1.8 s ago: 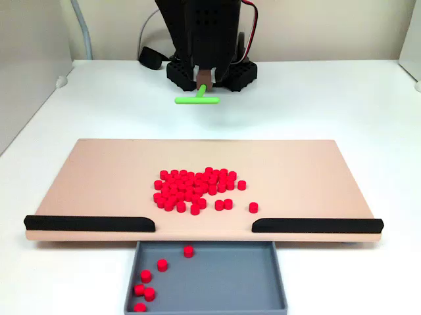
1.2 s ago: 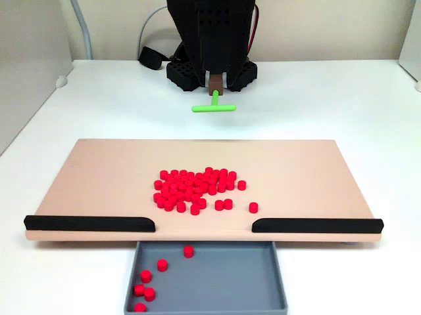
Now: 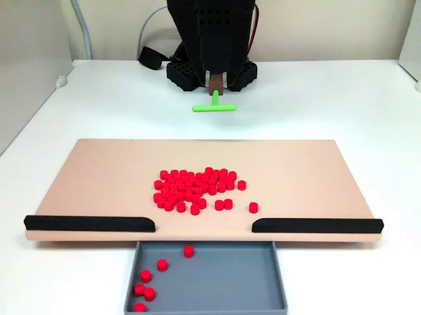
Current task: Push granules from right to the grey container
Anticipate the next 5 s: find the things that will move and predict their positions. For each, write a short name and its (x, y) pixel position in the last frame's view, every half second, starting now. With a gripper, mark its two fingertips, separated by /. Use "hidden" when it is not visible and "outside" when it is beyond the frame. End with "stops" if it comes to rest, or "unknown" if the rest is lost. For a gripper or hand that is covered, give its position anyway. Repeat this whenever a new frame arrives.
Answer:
green T-shaped pusher with brown handle: (215, 94) (217, 94) (203, 95) (189, 96) (173, 100) (150, 105) (130, 120) (116, 141) (102, 162) (95, 176) (93, 187)
gripper: (207, 82)/(213, 82) (208, 82)/(215, 82) (207, 82)/(214, 82) (169, 82)/(176, 81) (148, 89)/(154, 87) (125, 101)/(128, 98) (94, 111)/(98, 107) (52, 135)/(58, 131) (71, 160)/(77, 156) (67, 170)/(72, 166) (61, 184)/(67, 178)

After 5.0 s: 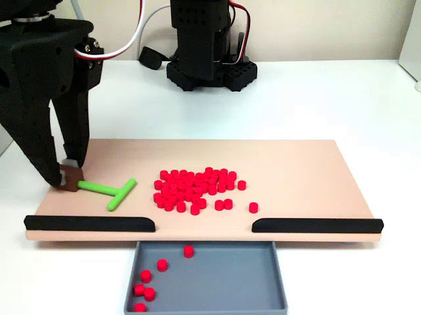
green T-shaped pusher with brown handle: (93, 187) (103, 189) (110, 191) (117, 192) (125, 193) (130, 193) (133, 194) (135, 194) (138, 194) (140, 194) (141, 197)
red granule: (161, 203) (161, 203) (161, 203) (161, 204) (162, 205) (164, 208) (166, 209) (169, 209) (171, 210) (173, 211) (175, 212)
red granule: (158, 198) (158, 198) (158, 198) (158, 198) (162, 200) (166, 202) (169, 202) (172, 203) (174, 204) (176, 204) (178, 206)
red granule: (169, 206) (169, 206) (169, 206) (169, 206) (170, 207) (173, 208) (175, 209) (177, 210) (180, 211) (181, 212) (184, 213)
gripper: (61, 184)/(67, 178) (70, 188)/(76, 183) (75, 189)/(80, 185) (84, 192)/(88, 186) (88, 191)/(93, 186) (96, 193)/(100, 188) (101, 194)/(105, 188) (103, 194)/(107, 189) (103, 194)/(107, 189) (105, 195)/(109, 190) (106, 195)/(111, 190)

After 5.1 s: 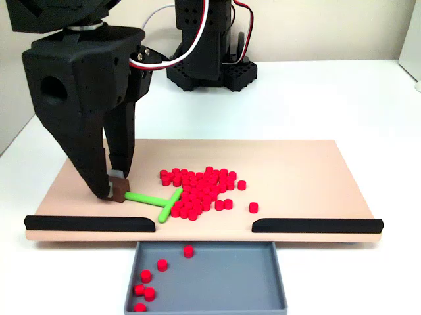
green T-shaped pusher with brown handle: (141, 198) (143, 200) (148, 202) (153, 205) (154, 208) (156, 211) (160, 213) (169, 199) (193, 122) (202, 89) (198, 89)
red granule: (175, 212) (177, 214) (182, 218) (186, 221) (192, 238) (198, 255) (204, 278) (210, 300) stops
red granule: (179, 206) (182, 208) (187, 212) (191, 215) (191, 220) (191, 226) (187, 260) (181, 305) (178, 308) stops
red granule: (184, 213) (186, 215) (191, 218) (195, 221) (197, 222) (198, 223) (197, 255) (195, 297) stops
gripper: (107, 195)/(112, 190) (110, 196)/(116, 190) (115, 196)/(121, 191) (120, 197)/(126, 193) (123, 197)/(130, 193) (126, 197)/(134, 193) (132, 197)/(142, 194) (142, 180)/(152, 179) (190, 91)/(198, 91) (195, 77)/(202, 77) (190, 77)/(198, 77)

